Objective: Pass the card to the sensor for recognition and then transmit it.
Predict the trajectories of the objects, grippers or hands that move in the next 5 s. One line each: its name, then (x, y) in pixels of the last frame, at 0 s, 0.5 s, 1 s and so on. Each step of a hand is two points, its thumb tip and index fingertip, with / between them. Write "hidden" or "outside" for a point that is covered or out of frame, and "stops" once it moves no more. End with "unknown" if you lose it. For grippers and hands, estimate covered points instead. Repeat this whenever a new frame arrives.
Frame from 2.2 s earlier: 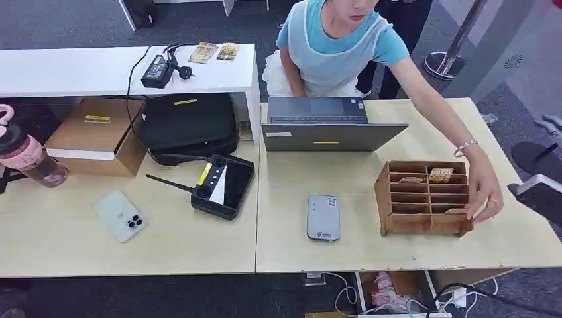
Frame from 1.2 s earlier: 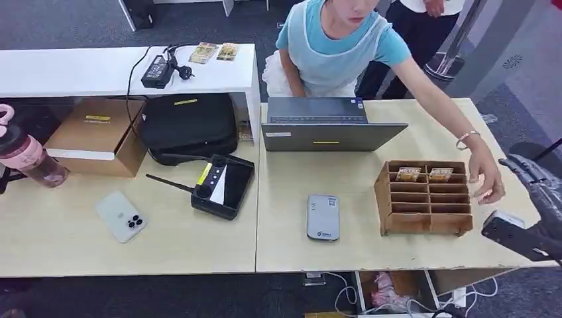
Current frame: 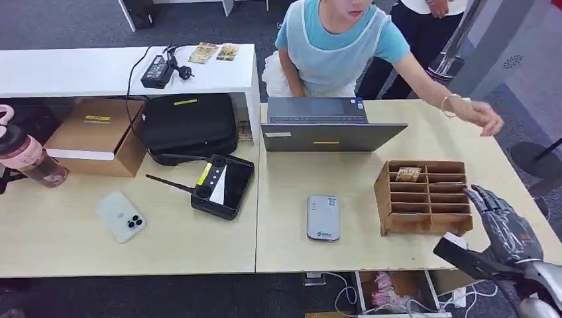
robot hand: (481, 223)/(464, 190) (467, 213)/(455, 177) (463, 209)/(452, 174) (465, 211)/(455, 177) (473, 218)/(461, 185) (474, 220)/(463, 187) (476, 220)/(466, 189) (476, 217)/(467, 186) (472, 216)/(465, 187) (467, 217)/(462, 189) (462, 208)/(464, 196)
seated person's right hand: (474, 123)/(483, 135) (352, 99)/(360, 103) (346, 100)/(350, 105) (342, 100)/(346, 105) (342, 100)/(346, 105) (342, 100)/(346, 105) (342, 100)/(346, 105) (342, 100)/(346, 105) (342, 100)/(346, 105) (342, 100)/(346, 105) (361, 62)/(351, 72)

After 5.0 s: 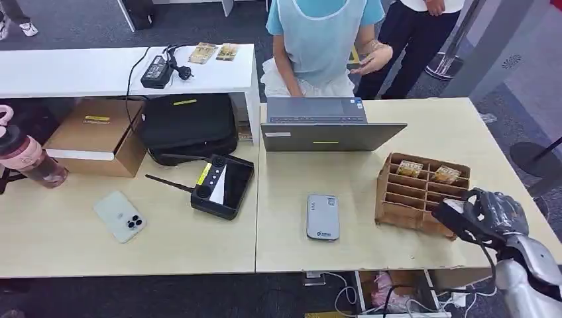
gold hotel card: hidden (440, 206) (440, 205) (444, 198) (446, 194) (446, 194) (448, 197) (451, 201) (451, 201) hidden hidden
robot hand: (462, 208)/(464, 196) (466, 196)/(467, 176) (473, 194)/(469, 167) (490, 199)/(482, 164) (500, 196)/(490, 156) (500, 189)/(490, 147) (499, 188)/(489, 147) (495, 190)/(486, 151) (484, 188)/(476, 151) (472, 188)/(463, 152) (473, 194)/(465, 161)
seated person's right hand: (361, 62)/(351, 72) (424, 109)/(425, 118) (450, 148)/(460, 156) (453, 147)/(464, 158) (456, 148)/(460, 159) (462, 166)/(456, 174) (469, 180)/(467, 188) (473, 183)/(479, 194) (465, 134)/(473, 143) (361, 64)/(359, 74) (339, 97)/(343, 104)
standing person's left hand: (443, 8)/(440, 15) (443, 8)/(440, 16) (445, 8)/(441, 16) (450, 7)/(446, 15) (449, 8)/(445, 16) (444, 12)/(440, 20) (448, 19)/(444, 29) (463, 29)/(458, 39) (483, 35)/(479, 44) (465, 27)/(462, 36) (458, 22)/(454, 31)
standing person's right hand: outside outside outside outside outside outside (430, 4)/(424, 13) (443, 11)/(438, 22) (464, 13)/(457, 25) (446, 5)/(439, 16) (439, 1)/(432, 11)

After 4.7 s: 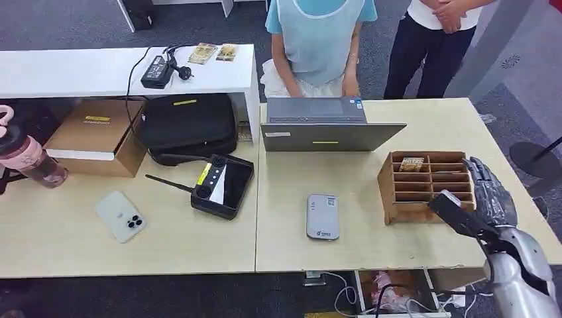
robot hand: (470, 193)/(463, 159) (475, 194)/(467, 162) (489, 215)/(476, 182) (488, 221)/(474, 187) (487, 216)/(475, 182) (481, 213)/(470, 180) (463, 197)/(456, 167) (459, 192)/(451, 162) (460, 193)/(454, 163) (467, 202)/(460, 171) (477, 209)/(470, 179)

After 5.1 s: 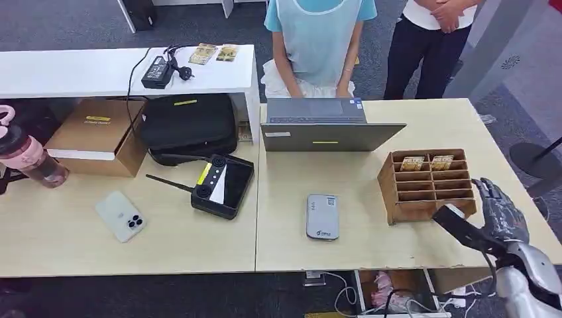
gold hotel card: (452, 199) (452, 199) (452, 199) (452, 199) (452, 199) (452, 199) (452, 199) (452, 199) hidden hidden (471, 178)
robot hand: (479, 210)/(472, 180) (480, 214)/(472, 183) (479, 205)/(471, 175) (478, 203)/(470, 174) (478, 204)/(470, 175) (478, 205)/(470, 176) (478, 205)/(470, 177) (474, 206)/(469, 184) (466, 208)/(465, 201) (464, 198)/(462, 191) (474, 177)/(472, 171)
seated person's right hand: (336, 97)/(340, 105) (418, 100)/(420, 107) (358, 97)/(369, 101) (341, 97)/(349, 102) (336, 97)/(340, 105) stops
standing person's left hand: (458, 22)/(453, 31) (455, 20)/(450, 29) (457, 19)/(452, 27) (465, 20)/(459, 28) (472, 21)/(467, 30) stops
standing person's right hand: (438, 2)/(431, 12) (435, 1)/(428, 11) (439, 1)/(433, 11) (447, 1)/(441, 11) (455, 2)/(449, 12) stops

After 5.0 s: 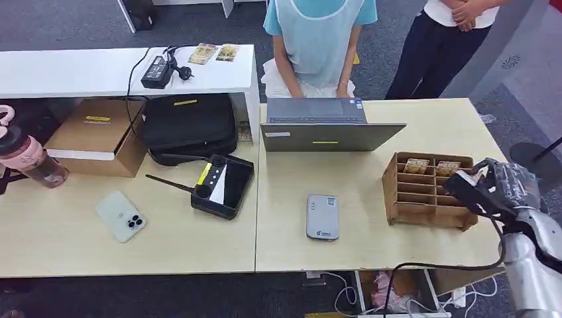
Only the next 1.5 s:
gold hotel card: (471, 178) (500, 166) (503, 127) (477, 88)
robot hand: (474, 177)/(472, 171) (505, 165)/(502, 158) (510, 126)/(505, 118) (484, 87)/(479, 78)

